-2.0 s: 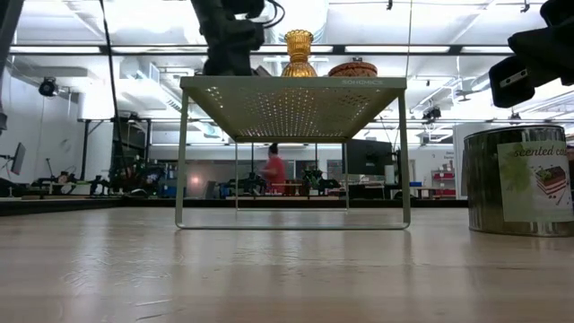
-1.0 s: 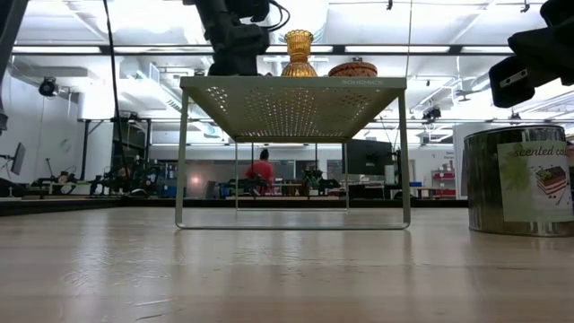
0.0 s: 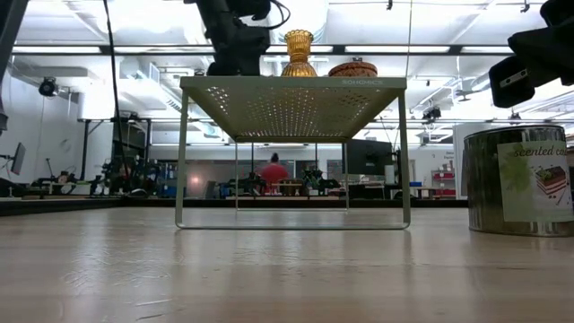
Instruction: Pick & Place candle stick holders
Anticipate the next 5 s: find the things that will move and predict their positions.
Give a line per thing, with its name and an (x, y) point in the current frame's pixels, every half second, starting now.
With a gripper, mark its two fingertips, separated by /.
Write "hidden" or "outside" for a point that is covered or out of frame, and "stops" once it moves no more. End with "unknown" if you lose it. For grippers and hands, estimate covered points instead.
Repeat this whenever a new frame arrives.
robot's left gripper: (240, 99)/(254, 90) (239, 99)/(251, 93) (246, 100)/(257, 90) (248, 99)/(259, 90) (250, 96)/(260, 87) (257, 77)/(267, 65) (246, 45)/(257, 26) outside (182, 19)/outside (155, 26)/(153, 24) (132, 46)/(132, 46)

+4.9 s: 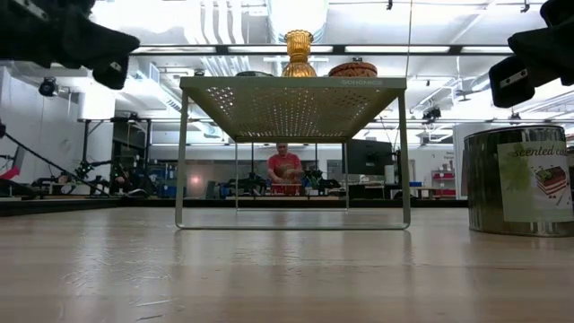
robot's left gripper: (136, 43)/(136, 43) (127, 58)/(126, 57) (132, 77)/(131, 77) stops
robot's right gripper: (510, 42)/(510, 42) (510, 42)/(510, 42) (510, 42)/(510, 42) (510, 41)/(510, 41) (510, 41)/(510, 41) (511, 43)/(511, 43) (499, 43)/(499, 43) outside (458, 12)/(458, 12) (467, 47)/(467, 51) (476, 34)/(478, 59)

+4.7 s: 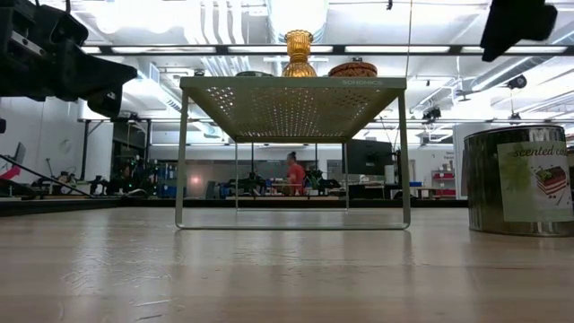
silver scented candle tin: (519, 180) (519, 180) (519, 180) (520, 180) (522, 180) (524, 180) (503, 168) (476, 152) (449, 137) (347, 142) (245, 149)
robot's right gripper: (483, 51)/(484, 60) (486, 54)/(488, 78) (500, 90)/(489, 106) (513, 107)/(489, 124) (533, 151)/(497, 158) (526, 158)/(491, 170) (533, 153)/(504, 168) (504, 97)/(478, 135) (464, 99)/(437, 142) (355, 90)/(347, 139) (217, 89)/(240, 138)

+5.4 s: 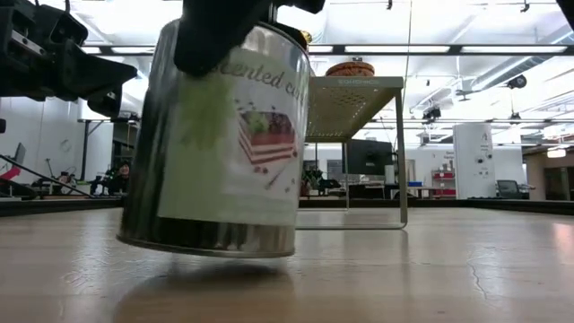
silver scented candle tin: (221, 140) (207, 138) (213, 151) (209, 151) (221, 162) (226, 168) stops
robot's right gripper: (200, 76)/(225, 133) (185, 68)/(212, 128) (193, 70)/(215, 133) (191, 68)/(206, 130) (203, 77)/(213, 134) (241, 45)/(213, 129) outside/(179, 91) outside outside outside outside/(427, 0)

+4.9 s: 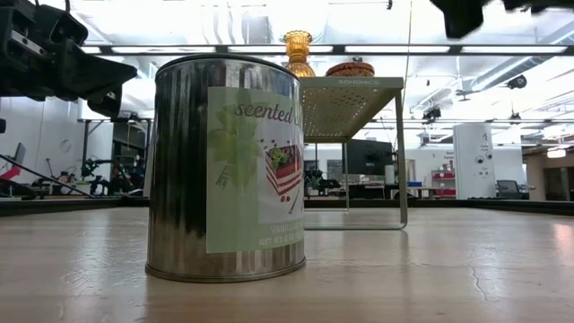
robot's left gripper: (133, 81)/(133, 81) (133, 81)/(133, 81) (133, 81)/(133, 81) (133, 81)/(133, 81) (133, 81)/(133, 81) (133, 81)/(133, 81) (135, 72)/(134, 72) (133, 32)/(133, 32) outside outside outside
robot's right gripper: outside outside/(443, 33) (487, 34)/(443, 69) (487, 49)/(443, 81) stops

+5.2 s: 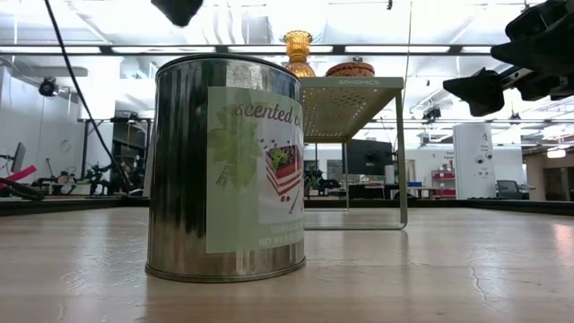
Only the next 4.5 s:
silver scented candle tin: (226, 169) (226, 169) (226, 169) (226, 169) (227, 169) (200, 161) (143, 53) (177, 16) (221, 37) (237, 57)
robot's left gripper: outside (255, 45)/outside (269, 92)/(206, 41) (261, 149)/(199, 125) (273, 143)/(221, 113) (267, 140)/(207, 104) (226, 52)/outside outside (237, 34)/(242, 4) (245, 66)/(257, 48)

